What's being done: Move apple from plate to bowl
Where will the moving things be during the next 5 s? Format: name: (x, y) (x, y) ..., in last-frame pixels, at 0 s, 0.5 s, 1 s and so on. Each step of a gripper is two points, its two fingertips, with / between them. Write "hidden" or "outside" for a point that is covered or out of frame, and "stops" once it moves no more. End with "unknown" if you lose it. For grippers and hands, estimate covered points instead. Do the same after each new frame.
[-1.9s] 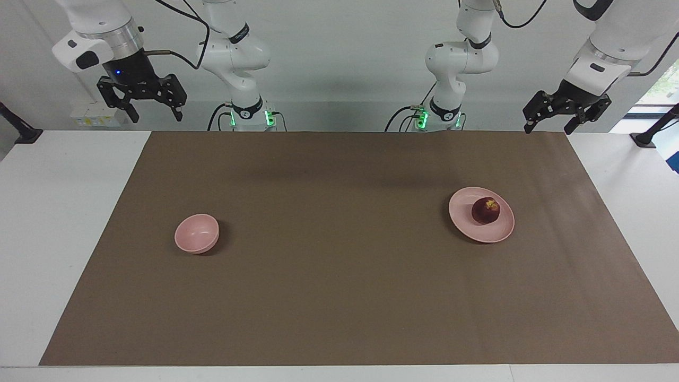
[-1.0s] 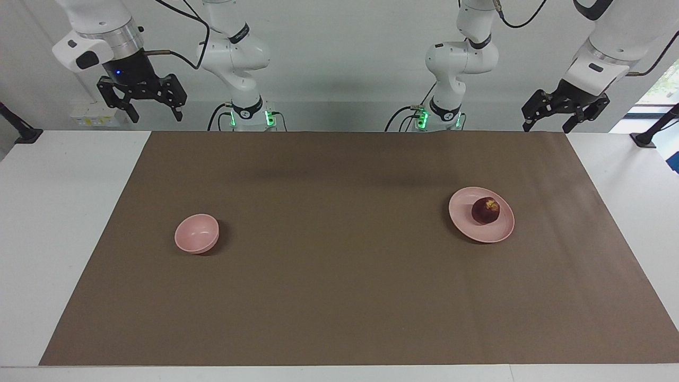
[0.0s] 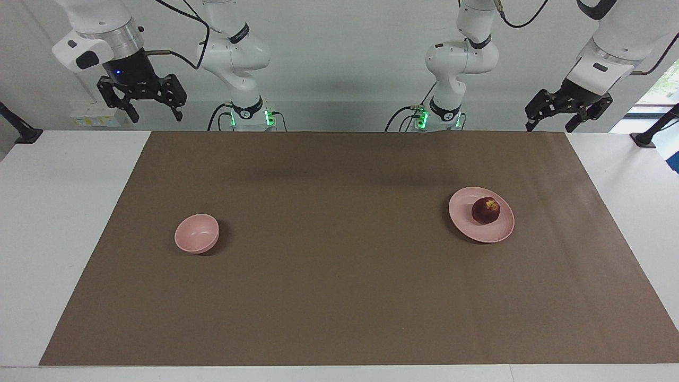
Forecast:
robot's left gripper: (531, 128)/(568, 129) (528, 129)/(565, 130) (517, 147)/(552, 147) (509, 162)/(542, 163) (507, 176)/(539, 177) (493, 196)/(522, 198) (476, 212)/(505, 213) (473, 212)/(501, 213) (475, 212)/(497, 213) (474, 213)/(496, 212) (456, 216)/(475, 211)

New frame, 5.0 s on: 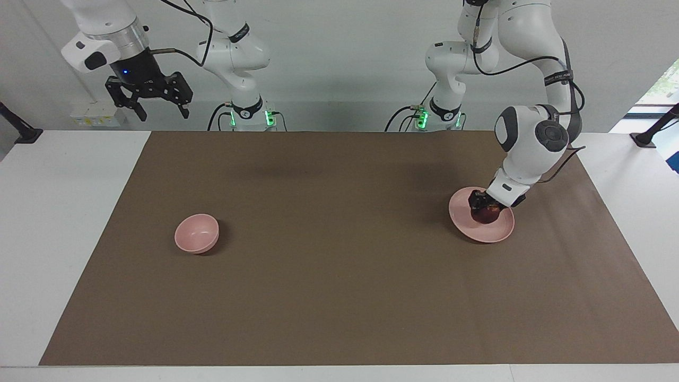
dark red apple: (485, 210) (437, 203) (405, 193) (370, 177) (341, 154) (329, 143) (324, 137) (317, 132) (309, 122) (302, 114) (290, 101)
robot's left gripper: (456, 216)/(476, 211) (431, 209)/(446, 199) (401, 200)/(412, 187) (366, 183)/(379, 171) (337, 161)/(349, 148) (323, 148)/(334, 134) (314, 139)/(326, 125) (309, 136)/(321, 121) (299, 126)/(313, 112) (291, 114)/(306, 102) (281, 102)/(297, 92)
robot's right gripper: (146, 118)/(186, 116) (146, 118)/(186, 116) (146, 118)/(186, 116) (146, 118)/(186, 116) (148, 116)/(187, 114) (153, 96)/(191, 93) (202, 117)/(233, 105) (244, 121)/(266, 103) (268, 120)/(287, 104) (271, 114)/(290, 98) (277, 108)/(296, 93)

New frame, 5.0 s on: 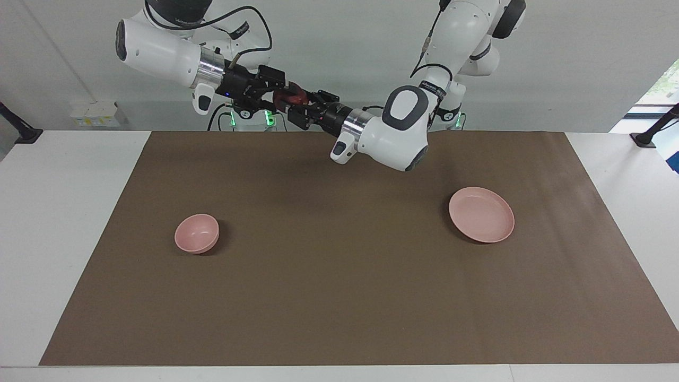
dark red apple: (290, 101) (284, 96) (281, 92) (279, 90) (278, 90) (278, 90) (276, 91) (258, 116) (232, 164) (212, 200) (199, 218)
robot's left gripper: (281, 102)/(298, 92) (275, 95)/(292, 86) (271, 91)/(289, 82) (271, 91)/(289, 83) (271, 91)/(289, 83) (271, 91)/(289, 83) (266, 106)/(288, 95) (299, 145)/(321, 137) (358, 190)/(382, 182) (412, 222)/(437, 212) (468, 216)/(495, 208)
robot's right gripper: (277, 108)/(296, 93) (277, 104)/(295, 88) (272, 99)/(290, 84) (272, 97)/(290, 82) (273, 95)/(291, 80) (273, 94)/(290, 82) (264, 103)/(283, 93) (244, 118)/(265, 108) (214, 160)/(240, 153) (198, 204)/(226, 195) (180, 221)/(208, 211)

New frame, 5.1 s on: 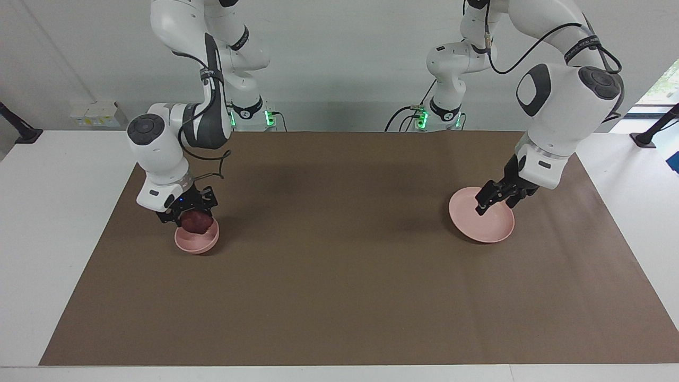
dark red apple: (196, 221) (194, 223) (194, 225) (194, 226) (194, 226) (195, 229) (194, 235) stops
robot's left gripper: (481, 212)/(508, 206) (494, 185)/(526, 184) (496, 176)/(528, 175) (497, 176)/(529, 175) (521, 173)/(555, 172) (529, 166)/(564, 165) (531, 165)/(566, 164) (533, 165)/(568, 164) (534, 165)/(569, 164) (530, 156)/(565, 155) (537, 140)/(574, 139)
robot's right gripper: (180, 224)/(208, 214) (177, 226)/(205, 218) (179, 227)/(206, 219) (179, 229)/(206, 220) (180, 232)/(207, 222) (177, 233)/(208, 222) (172, 232)/(206, 224) (167, 197)/(203, 194) (142, 143)/(180, 144) (136, 127)/(176, 128) (145, 117)/(185, 117)

